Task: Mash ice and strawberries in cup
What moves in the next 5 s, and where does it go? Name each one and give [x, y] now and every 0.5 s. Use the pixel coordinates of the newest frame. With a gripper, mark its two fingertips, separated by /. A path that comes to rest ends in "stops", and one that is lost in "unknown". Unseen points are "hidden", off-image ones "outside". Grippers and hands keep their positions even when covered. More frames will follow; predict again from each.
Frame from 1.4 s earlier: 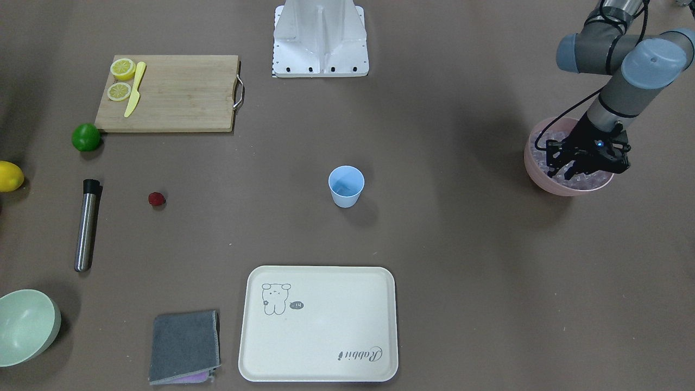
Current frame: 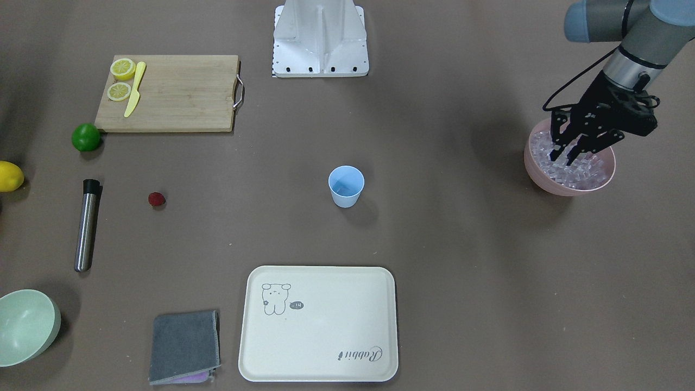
clear ice cube: [561, 160] [480, 161] [399, 162] [340, 165] [345, 170] [345, 183] [344, 190] stops
robot's left gripper: [557, 165]/[544, 161] [444, 166]/[433, 162] [358, 164]/[347, 161] [345, 166]/[334, 163] [350, 171]/[339, 168] [356, 178]/[340, 173] [386, 170]/[348, 161] [488, 141]/[447, 139] [581, 121]/[541, 126] [602, 137]/[566, 142] [596, 143]/[563, 150]

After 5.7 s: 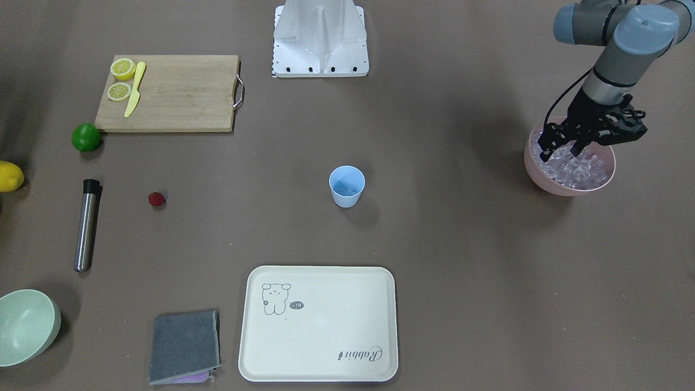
clear ice cube: [561, 154] [561, 154] [561, 154] [561, 154] [560, 155] [570, 155] [559, 160] [523, 170] [436, 167] [365, 166] [359, 175]
robot's left gripper: [573, 154]/[545, 159] [572, 153]/[543, 158] [573, 151]/[544, 156] [573, 152]/[546, 157] [570, 154]/[547, 158] [569, 154]/[552, 156] [605, 159]/[587, 161] [545, 173]/[527, 173] [417, 168]/[398, 166] [369, 168]/[350, 166] [358, 170]/[340, 169]

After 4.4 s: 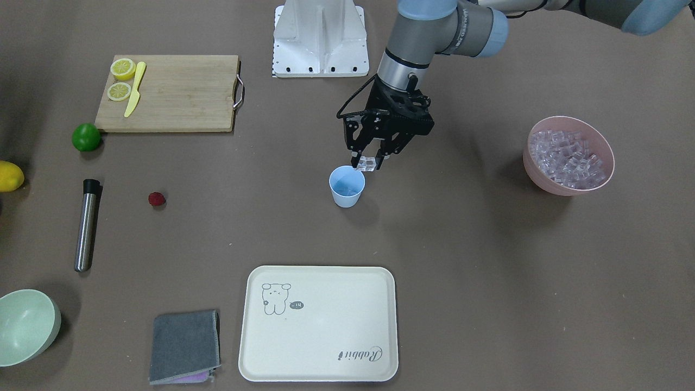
clear ice cube: [367, 164] [361, 173] [354, 182] [350, 189] stops
red strawberry: [156, 199] [156, 199] [156, 199] [156, 199] [156, 199] [156, 199] [156, 199] [156, 199] [156, 199] [156, 199] [171, 206]
robot's left gripper: [375, 168]/[356, 166] [359, 169]/[340, 168] [360, 173]/[341, 172] [372, 176]/[337, 174] [423, 190]/[382, 188] [569, 188]/[524, 185] [651, 190]/[605, 191] stops
robot's right gripper: outside outside outside outside outside [20, 196]/outside [135, 186]/[91, 197] [173, 194]/[133, 206] [173, 196]/[135, 207] [168, 199]/[142, 206] [168, 204]/[157, 208]

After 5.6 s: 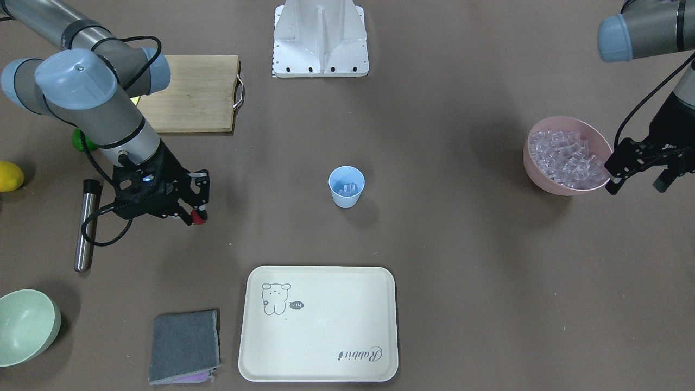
red strawberry: [198, 217] [254, 206] [311, 195] [352, 187] [354, 188] [351, 185] [346, 182] [343, 183] stops
robot's left gripper: [657, 191]/[612, 193] [658, 196]/[614, 199] [660, 200]/[616, 204] [661, 203]/[617, 207] [660, 209]/[616, 213] [659, 211]/[615, 215] [659, 211]/[614, 216] [659, 211]/[615, 215] [659, 211]/[614, 215] [658, 213]/[613, 216] [647, 216]/[601, 217]
robot's right gripper: [227, 216]/[214, 221] [327, 183]/[315, 188] [355, 182]/[345, 187] [362, 190]/[351, 195] [362, 188]/[352, 193] [359, 186]/[349, 191] [355, 182]/[345, 187] [365, 172]/[334, 184] [309, 193]/[263, 203] [161, 227]/[109, 236] [103, 246]/[56, 251]

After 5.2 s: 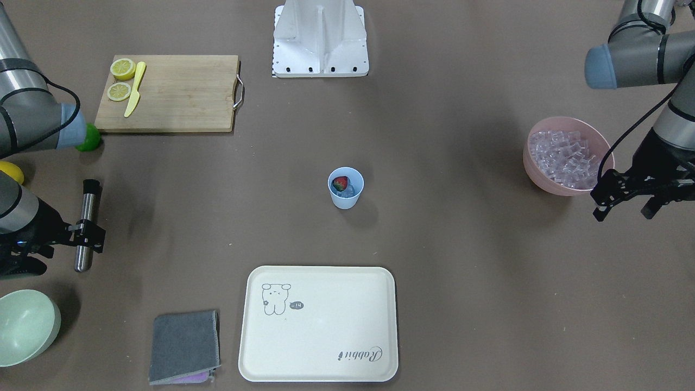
steel muddler with black tip: [87, 225] [87, 225] [87, 225] [87, 225] [86, 227] [88, 228] [114, 217] [145, 206] [197, 191] [248, 173] [302, 153]
robot's left gripper: [644, 216]/[598, 218] [643, 217]/[597, 219] [642, 218]/[596, 220] [642, 218]/[596, 220] [642, 219]/[596, 220] [643, 218]/[597, 220] [643, 218]/[597, 221] [644, 219]/[598, 222] [656, 220]/[610, 224] [663, 209]/[620, 215] [666, 176]/[625, 189]
robot's right gripper: [102, 251]/[56, 256] [105, 252]/[62, 258] [111, 251]/[69, 256] [105, 251]/[75, 255] [101, 253]/[80, 256] [96, 260]/[82, 263] [118, 257]/[103, 260] [164, 234]/[148, 242] [227, 205]/[212, 215] [284, 181]/[270, 193] [317, 156]/[305, 169]

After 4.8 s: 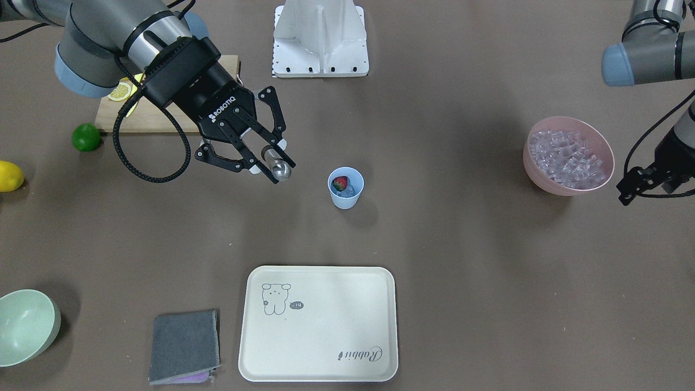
steel muddler with black tip: [276, 161] [336, 144] [343, 164] [345, 182] [348, 182] [352, 180] [358, 172] [361, 170] [359, 177] [357, 183] [356, 187]
robot's left gripper: [666, 191]/[625, 201] [665, 167]/[624, 181] [664, 167]/[623, 181] [663, 168]/[623, 182] [664, 169]/[623, 184] stops
robot's right gripper: [296, 170]/[282, 183] [355, 145]/[343, 157] [361, 163]/[348, 173] [359, 186]/[346, 195] [369, 185]/[355, 194] [368, 187]/[355, 194] [370, 182]/[358, 189] [385, 165]/[372, 173] [382, 173]/[369, 181] [375, 189]/[362, 196] [377, 190]/[365, 198]

